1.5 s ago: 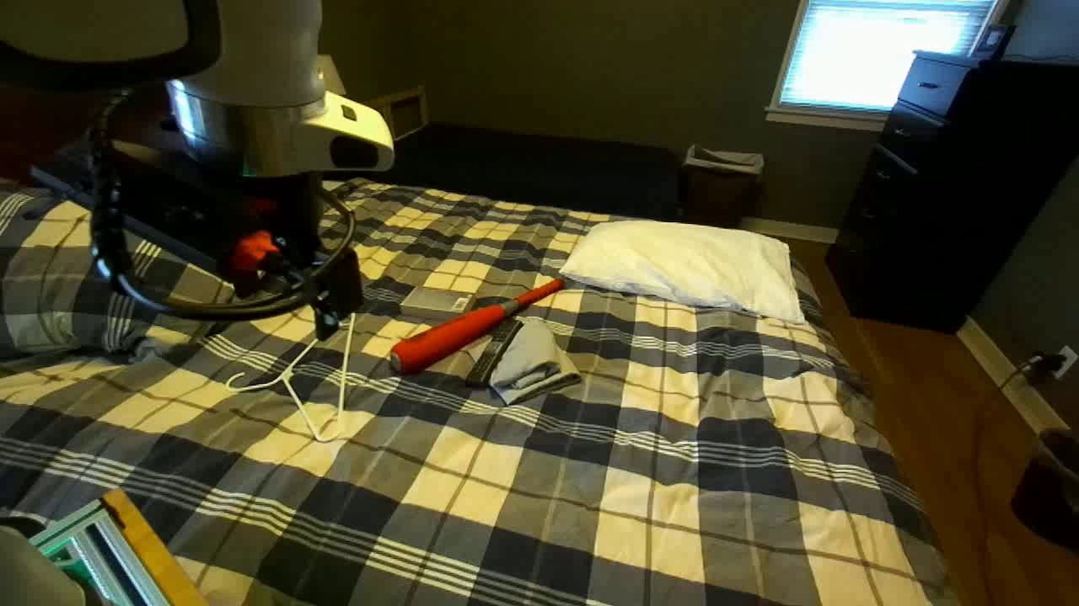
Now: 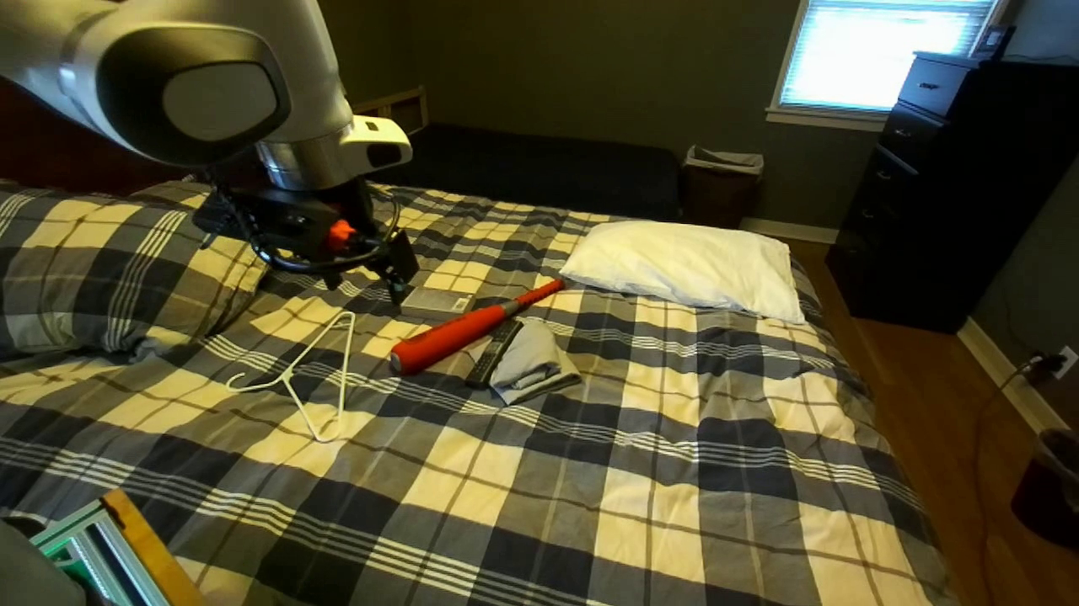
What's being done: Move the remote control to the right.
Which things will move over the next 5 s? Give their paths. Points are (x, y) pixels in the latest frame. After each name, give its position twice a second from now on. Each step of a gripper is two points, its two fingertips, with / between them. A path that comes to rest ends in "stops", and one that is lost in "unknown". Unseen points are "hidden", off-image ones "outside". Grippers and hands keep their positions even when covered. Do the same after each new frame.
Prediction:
gripper: (401, 301)/(341, 288) (418, 333)/(367, 320) (436, 330)/(397, 312) (472, 336)/(439, 322) (476, 333)/(445, 321) (474, 329)/(443, 317) (474, 344)/(441, 335) (478, 340)/(445, 332) (499, 332)/(466, 325) (503, 334)/(471, 328) (503, 348)/(471, 341)

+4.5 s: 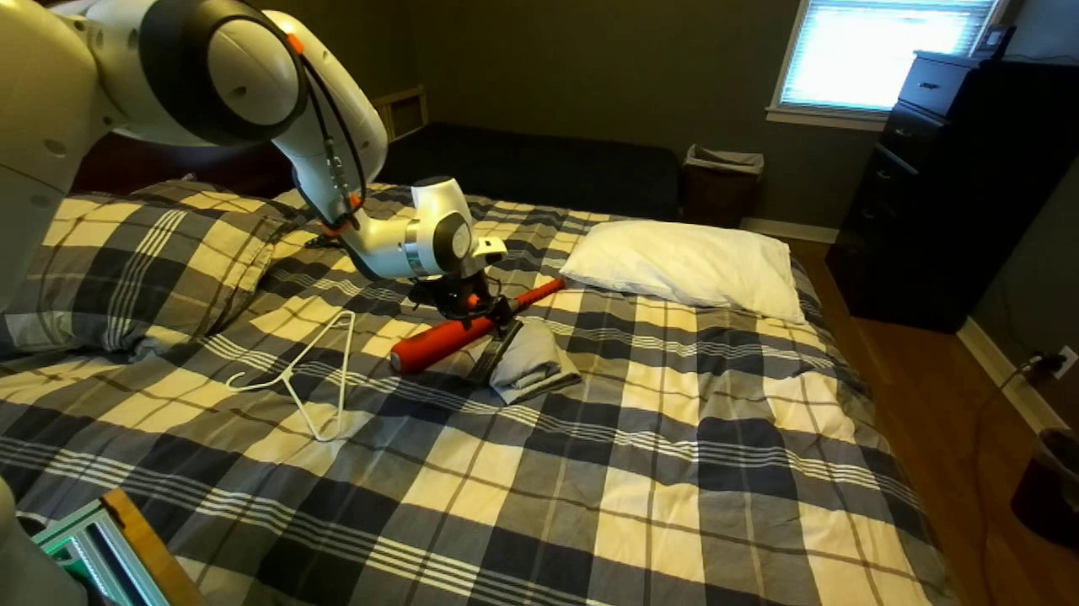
black remote control: (492, 352) (492, 352) (492, 352) (492, 352) (493, 350) (503, 334) (512, 318) (530, 309) (579, 348) (622, 422) (647, 475)
gripper: (503, 335)/(471, 329) (503, 348)/(472, 341) (506, 347)/(476, 341) (505, 352)/(478, 347) (504, 354)/(480, 349) (502, 353)/(485, 349) (504, 328)/(487, 323) (537, 309)/(521, 301) (587, 350)/(574, 336) (617, 426)/(611, 403) (679, 541)/(683, 509)

